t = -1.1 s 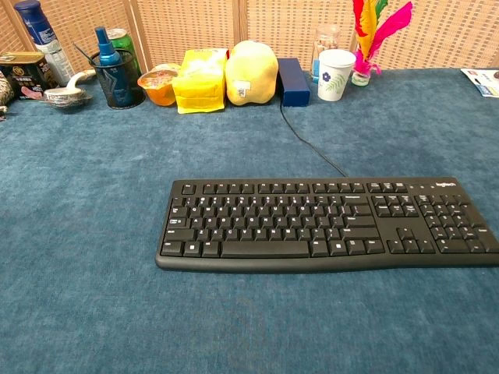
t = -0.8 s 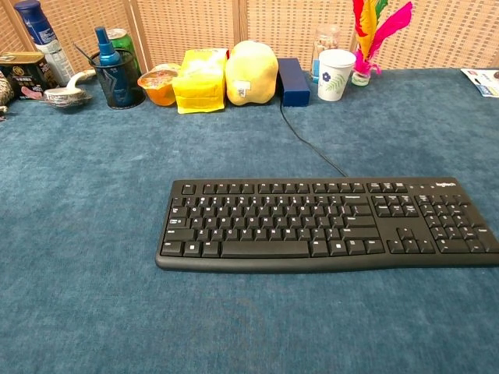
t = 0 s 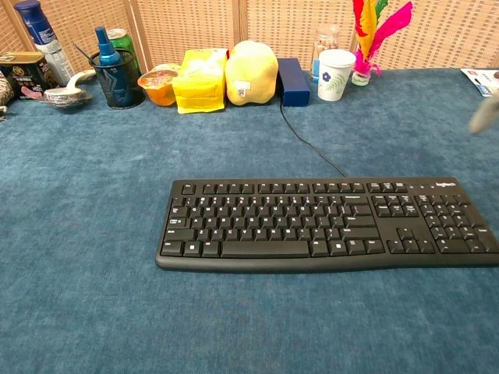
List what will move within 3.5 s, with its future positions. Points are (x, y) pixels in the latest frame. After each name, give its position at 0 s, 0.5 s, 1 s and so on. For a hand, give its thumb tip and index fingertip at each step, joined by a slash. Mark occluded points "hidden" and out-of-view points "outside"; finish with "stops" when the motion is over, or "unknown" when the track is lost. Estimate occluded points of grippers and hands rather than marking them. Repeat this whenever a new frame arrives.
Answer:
right robot hand: (497, 100)/(474, 129) (404, 125)/(383, 157) (377, 153)/(366, 178) (382, 168)/(375, 189) (385, 178)/(380, 197) (394, 163)/(386, 184) (443, 112)/(427, 133) (497, 79)/(479, 98)

